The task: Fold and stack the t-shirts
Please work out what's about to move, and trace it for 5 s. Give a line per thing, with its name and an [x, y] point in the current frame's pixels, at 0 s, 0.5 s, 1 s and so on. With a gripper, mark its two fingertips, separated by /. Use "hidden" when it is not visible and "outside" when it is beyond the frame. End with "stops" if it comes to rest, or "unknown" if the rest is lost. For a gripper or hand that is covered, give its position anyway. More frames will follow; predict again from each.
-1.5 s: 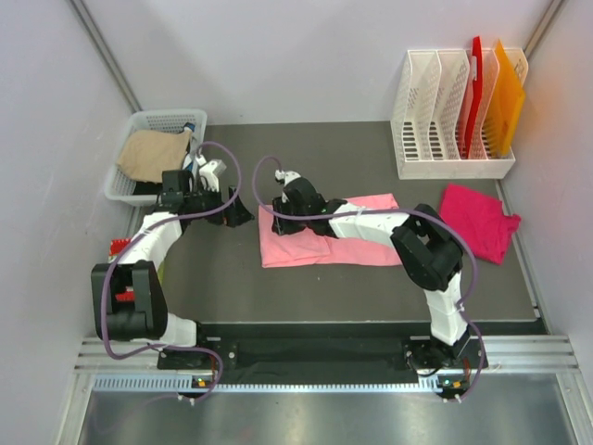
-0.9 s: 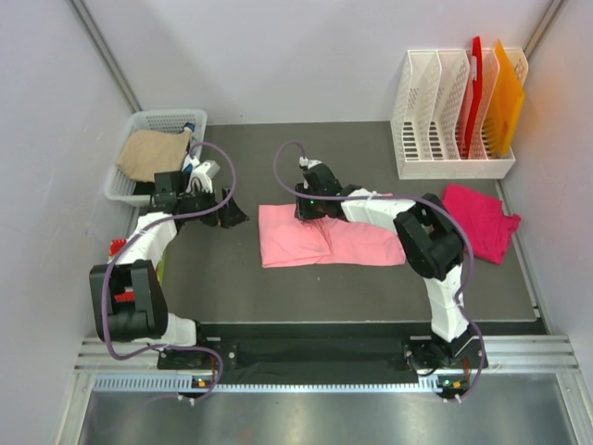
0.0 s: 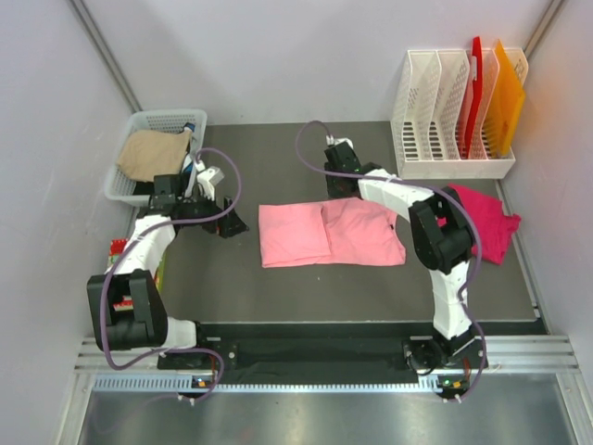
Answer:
light pink t-shirt: [331, 233] [331, 233] [331, 233] [325, 234] [311, 237] [285, 234] [291, 233] [304, 235] [310, 235] [313, 235] [316, 235]
robot's left gripper: [232, 219]/[249, 227] [250, 225]/[267, 230] [259, 228]/[276, 233] [268, 228]/[271, 229] [248, 234]/[248, 234] [222, 225]/[222, 225] [251, 214]/[251, 214] [289, 207]/[289, 207] [311, 208]/[311, 208] [326, 214]/[326, 214] [331, 212]/[348, 224]
robot's right gripper: [331, 194]/[338, 193] [325, 200]/[334, 198] [311, 217]/[318, 216] [311, 214]/[318, 212] [334, 213]/[342, 212] [339, 218]/[347, 218] [339, 220]/[346, 220] [341, 222]/[348, 222] [352, 225]/[359, 226] [361, 222]/[368, 223] [359, 227]/[366, 228]

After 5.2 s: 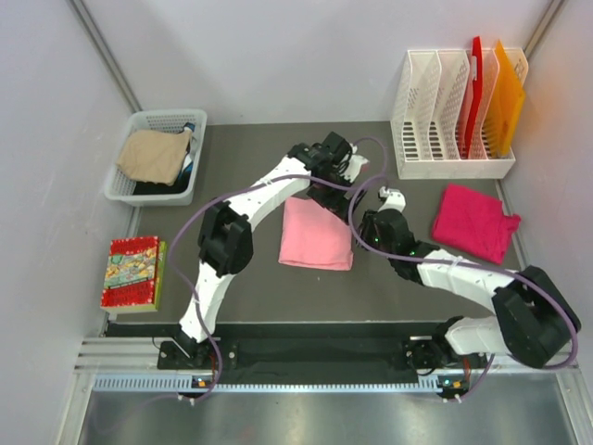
light pink t-shirt: [317, 235] [317, 235] [317, 235] [317, 235] [317, 235] [344, 226] [392, 223] [435, 217] [452, 209] [466, 205] [471, 215]
robot's left gripper: [326, 207]/[348, 222] [274, 219]/[296, 231] [280, 221]/[300, 234] [275, 226]/[295, 241] [277, 226]/[297, 242] [260, 218]/[282, 234] [234, 213]/[258, 229] [233, 218]/[256, 234] [233, 222]/[256, 237] [231, 227]/[253, 241] [227, 227]/[249, 242]
robot's right gripper: [356, 231]/[364, 232] [347, 211]/[364, 216] [338, 201]/[350, 206] [338, 212]/[352, 216] [321, 215]/[329, 217] [339, 217]/[339, 217] [407, 198]/[408, 198] [447, 192]/[448, 192] [468, 178]/[469, 179] [483, 181]/[484, 182] [493, 192]/[517, 216]

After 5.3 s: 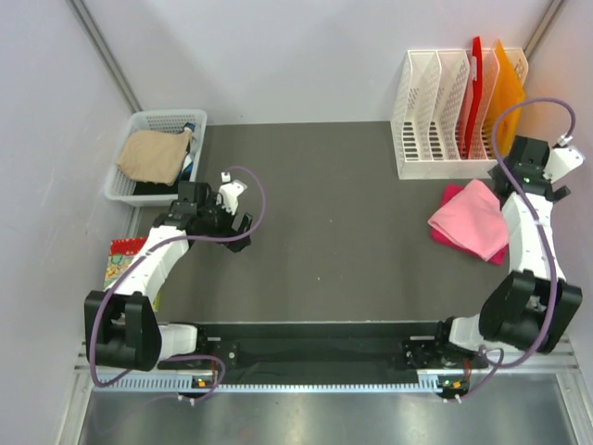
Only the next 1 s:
robot's right gripper: [505, 177]/[530, 205] [461, 180]/[485, 202] [450, 196]/[475, 216]

